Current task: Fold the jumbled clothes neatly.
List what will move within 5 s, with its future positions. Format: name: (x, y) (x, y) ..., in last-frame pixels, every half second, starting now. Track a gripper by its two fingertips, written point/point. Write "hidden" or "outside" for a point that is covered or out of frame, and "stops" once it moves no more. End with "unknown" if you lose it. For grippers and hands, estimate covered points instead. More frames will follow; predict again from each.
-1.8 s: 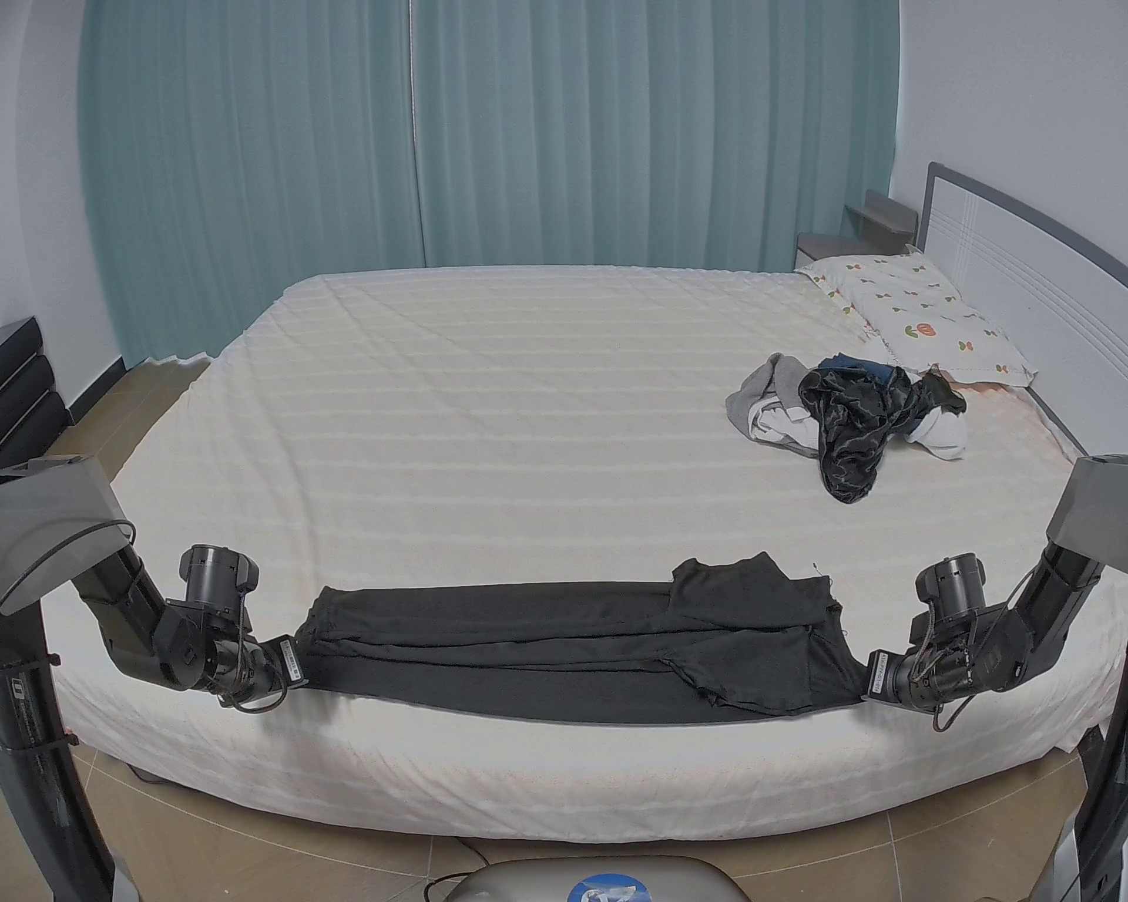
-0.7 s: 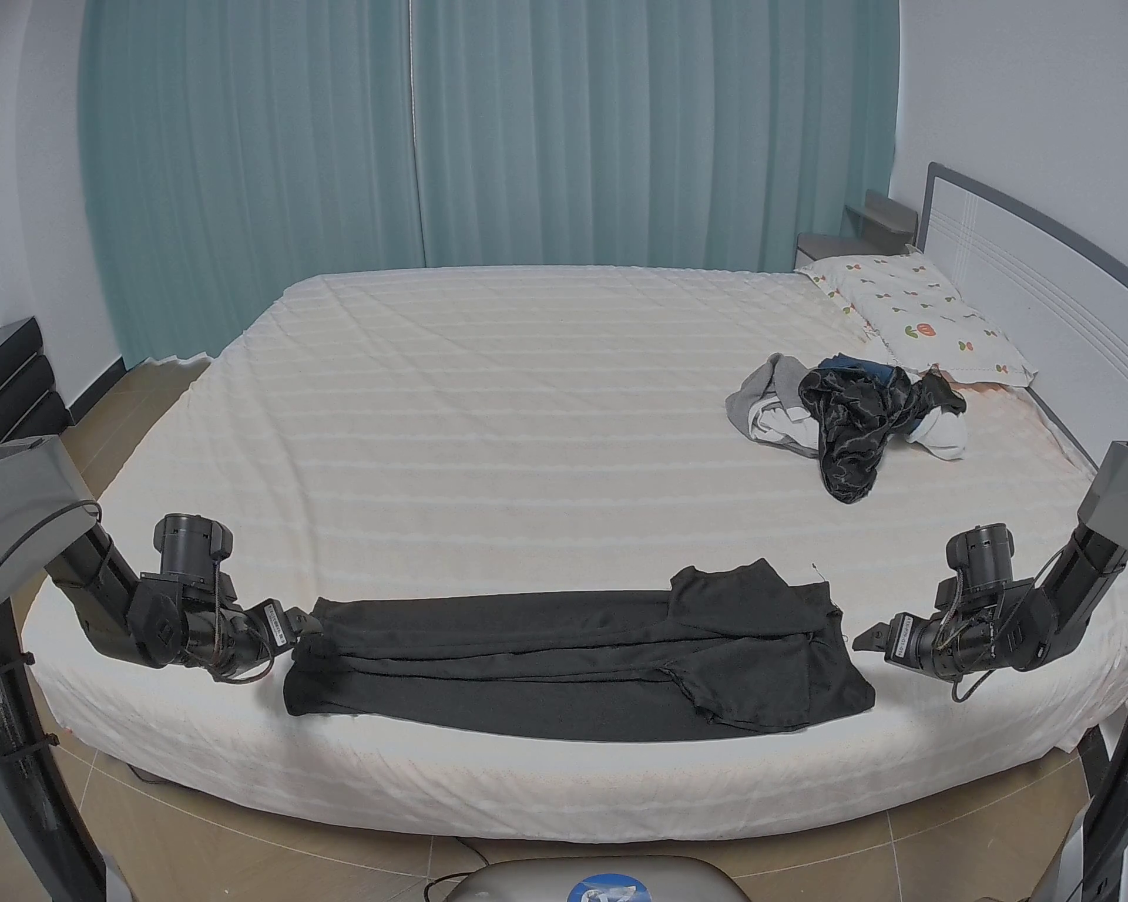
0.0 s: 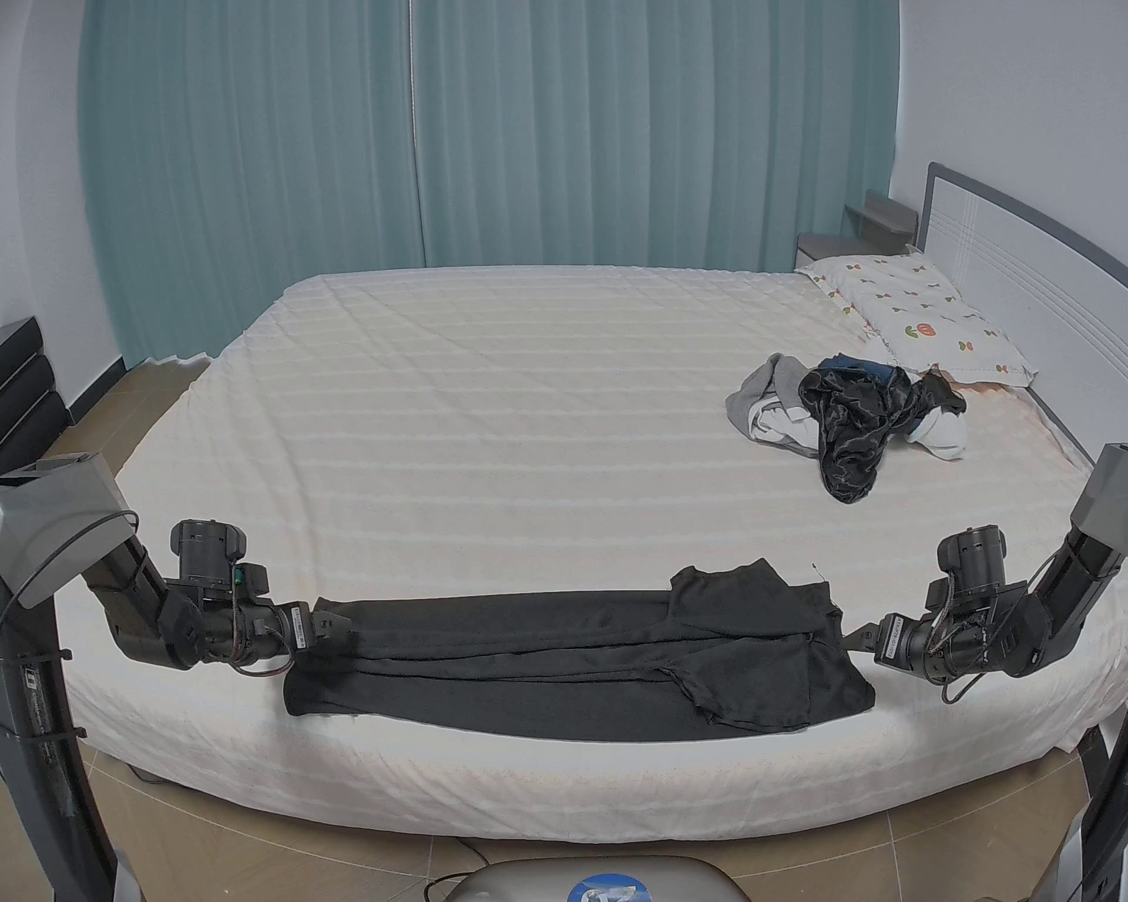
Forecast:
black T-shirt: (589, 661) (589, 661) (583, 657) (582, 657) (571, 660) (545, 666) (525, 672) (504, 677) (500, 678) (503, 678) (535, 678)
robot's left gripper: (290, 633)/(351, 624) (323, 640)/(328, 640) (309, 624)/(315, 623) (328, 622)/(334, 620) (362, 613)/(369, 612) (440, 597)/(448, 595) (526, 595)/(534, 592) (570, 607)/(583, 602) (528, 640)/(610, 598) (407, 650)/(464, 588) (358, 654)/(400, 586)
robot's right gripper: (847, 638)/(906, 659) (844, 640)/(904, 661) (844, 641)/(904, 661) (844, 638)/(904, 659) (843, 632)/(904, 652) (840, 631)/(902, 651) (835, 635)/(898, 654) (833, 640)/(896, 658) (831, 641)/(893, 659) (770, 615)/(836, 632) (667, 600)/(739, 610)

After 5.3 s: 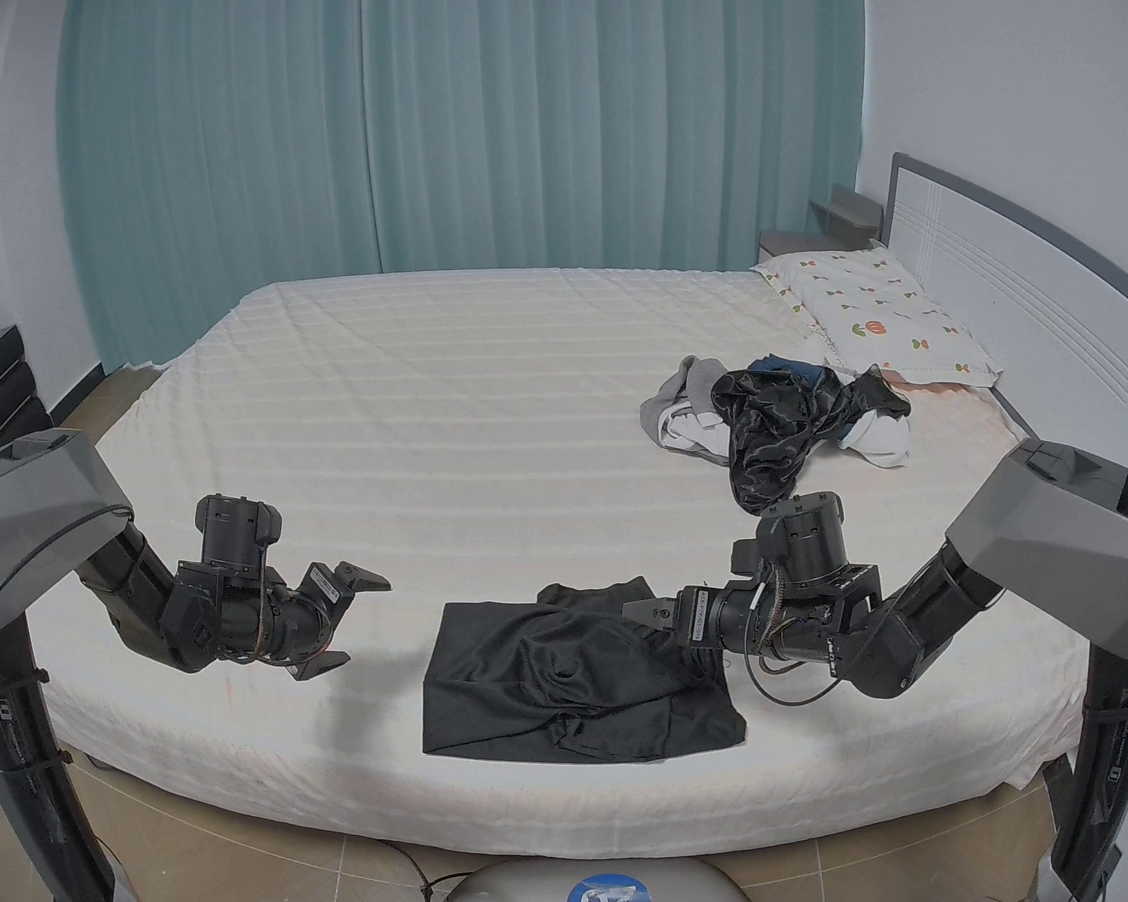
black T-shirt: (580, 678) (613, 682) (647, 685) stops
robot's right gripper: (629, 601)/(699, 609) (649, 617)/(716, 624) (674, 630)/(741, 635) (722, 661)/(726, 661) (773, 705)/(776, 705) (775, 742)/(801, 738) (746, 640)/(804, 644) (702, 631)/(764, 640) (747, 605)/(750, 606) (760, 571)/(763, 572) (760, 576)/(764, 577)

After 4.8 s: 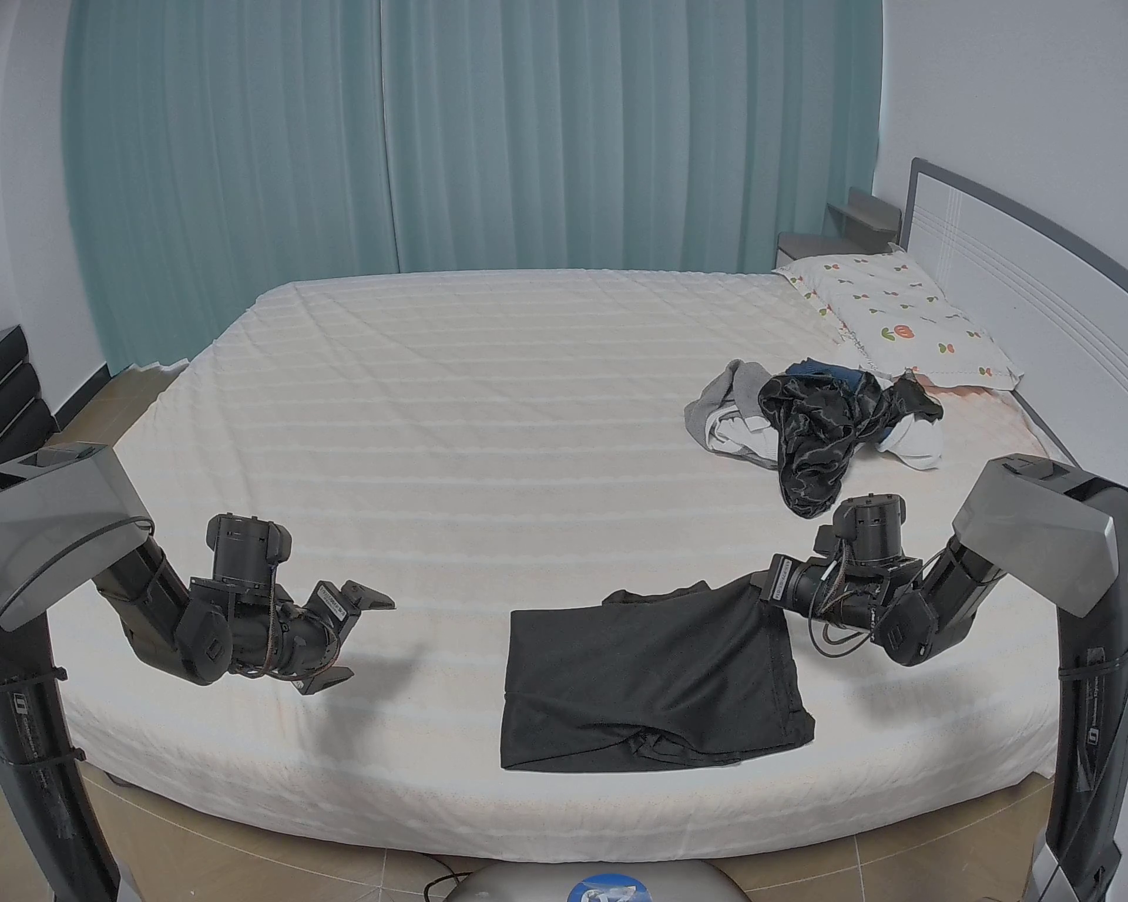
black T-shirt: (652, 680) (656, 680) (656, 680) (656, 680) (656, 680) (656, 680) (659, 682) (659, 696) (660, 706) (661, 716) (661, 722)
robot's right gripper: (757, 573)/(760, 574) (744, 563)/(787, 583) (763, 625)/(815, 644) (761, 700)/(814, 702) (785, 721)/(789, 721) (807, 729)/(810, 729) (817, 734)/(823, 733) (787, 652)/(836, 658) (752, 615)/(795, 626) (777, 616)/(780, 617) (782, 614)/(792, 618)

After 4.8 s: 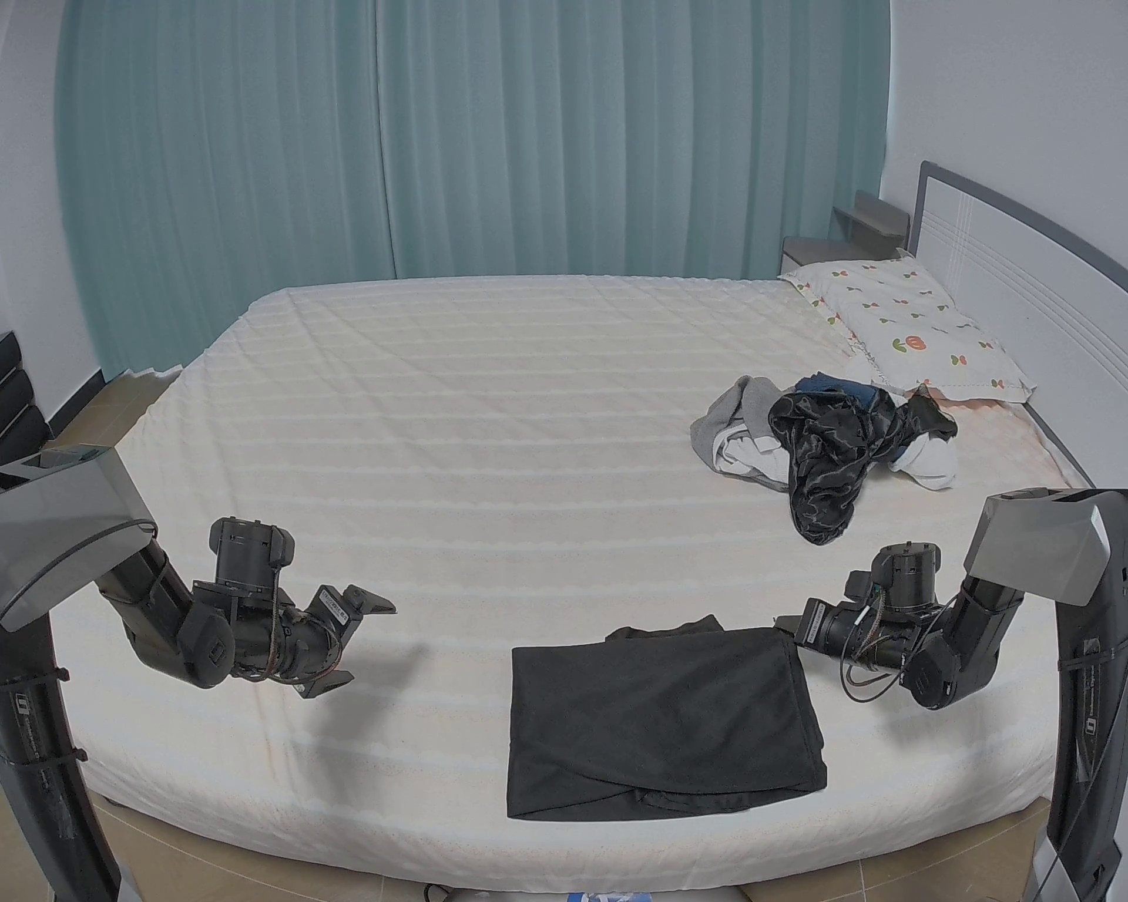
black T-shirt: (661, 722) (661, 722) (661, 715) (661, 702) (645, 693) (593, 696) (546, 702) (543, 706) stops
robot's left gripper: (353, 673)/(394, 608) (353, 673)/(394, 609) (352, 673)/(392, 609) (353, 671)/(394, 607) (376, 672)/(420, 608) (406, 667)/(453, 605) (399, 678)/(462, 640) (393, 693)/(458, 660) (418, 685)/(464, 662) (426, 683)/(432, 681) (412, 682)/(417, 679)
robot's right gripper: (783, 614)/(786, 615) (774, 603)/(819, 627) (800, 608)/(838, 643) stops

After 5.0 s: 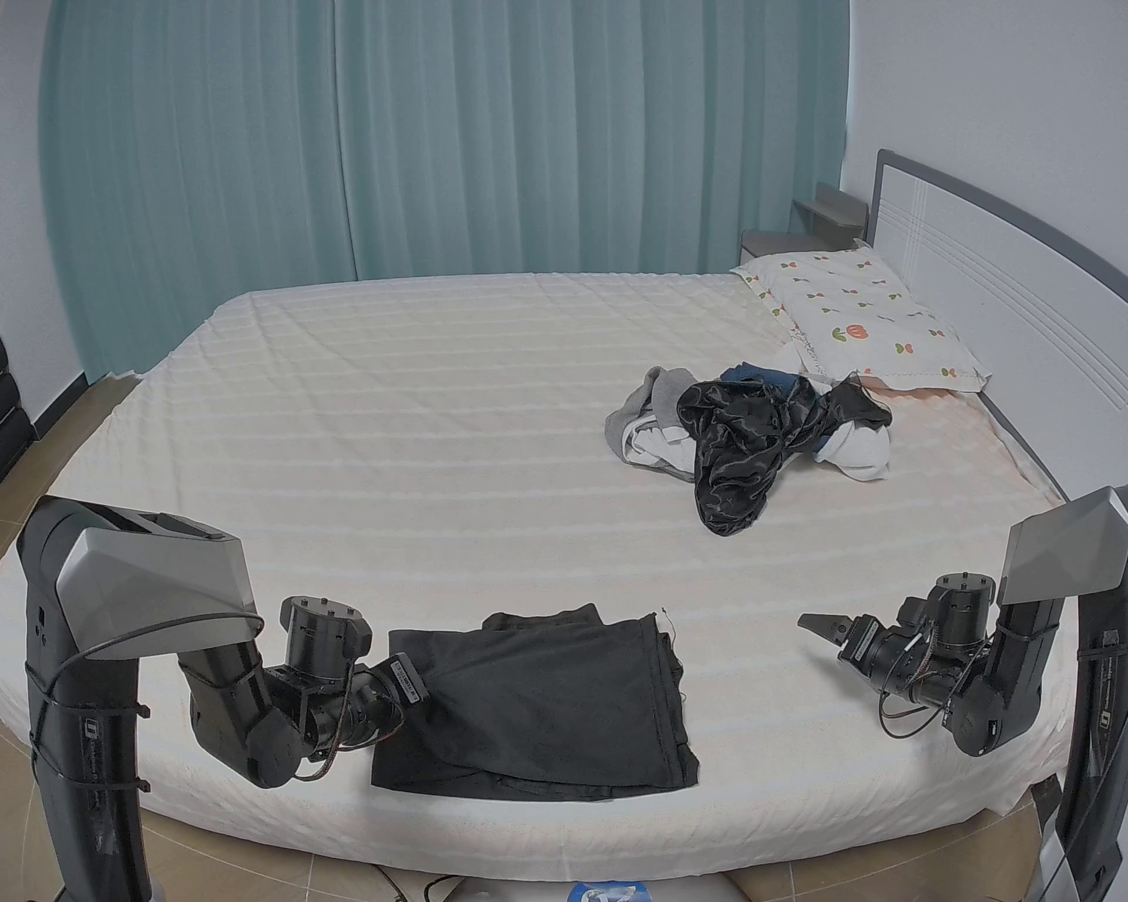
robot's left gripper: (412, 682)/(417, 679) (402, 681)/(408, 678) (399, 686)/(404, 682) (403, 692)/(408, 689) (385, 670)/(444, 634) (410, 650)/(422, 643) (396, 630)/(399, 628) (400, 632)/(403, 629) (404, 633)/(407, 630) (408, 631)/(411, 629) (398, 648)/(441, 618)
robot's right gripper: (804, 614)/(842, 649) (803, 614)/(841, 648) (800, 616)/(838, 650) (788, 625)/(828, 657) (755, 652)/(800, 679) (730, 668)/(779, 691) (698, 649)/(750, 671) (634, 623)/(693, 637) (628, 637)/(658, 641) (672, 618)/(675, 618) (653, 613)/(687, 621)

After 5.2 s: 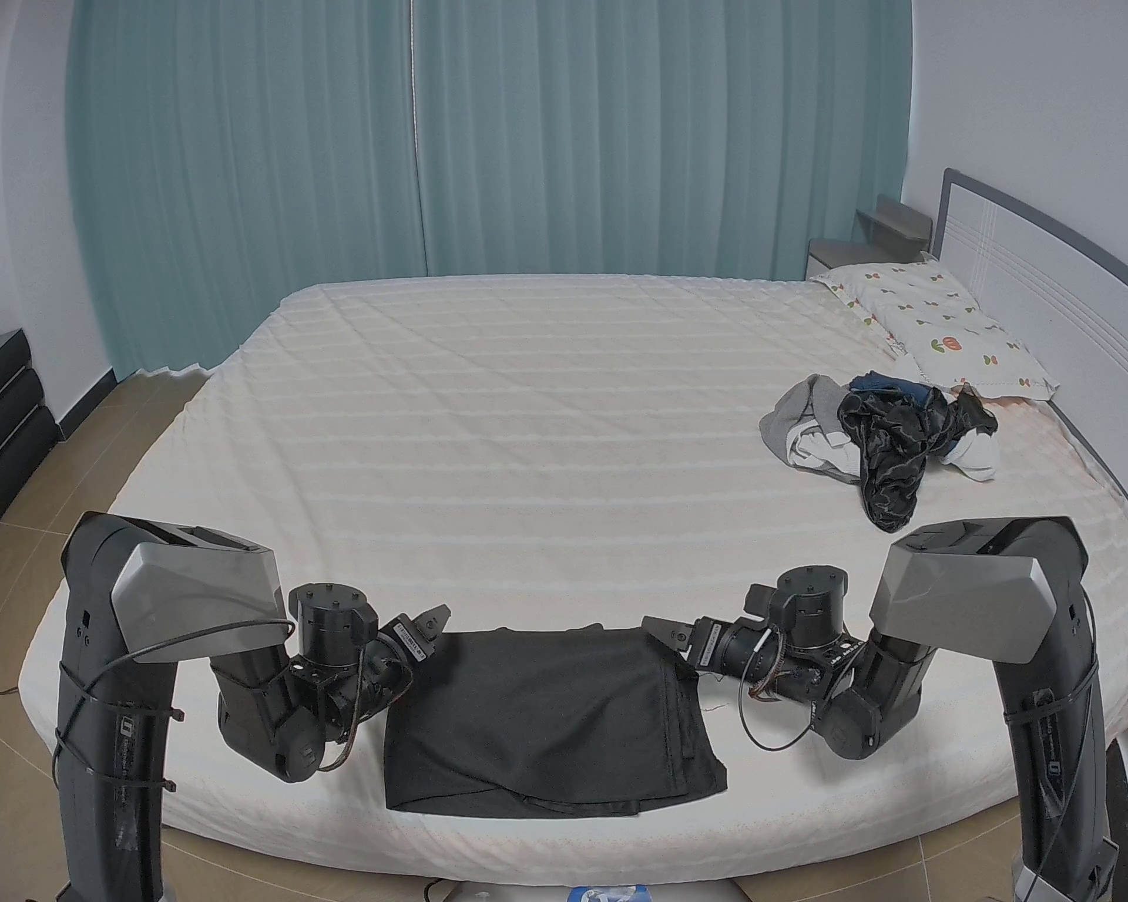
robot's left gripper: (389, 650)/(445, 610) (363, 663)/(415, 620) (355, 665)/(406, 620) stops
robot's right gripper: (651, 618)/(708, 630) (656, 726)/(718, 722) (627, 754)/(691, 744) (673, 753)/(677, 752) (680, 757)/(693, 755) (666, 692)/(731, 691) (635, 617)/(699, 627) (663, 612)/(667, 613) (683, 604)/(686, 605) (675, 609)/(702, 617) (713, 613)/(770, 631)

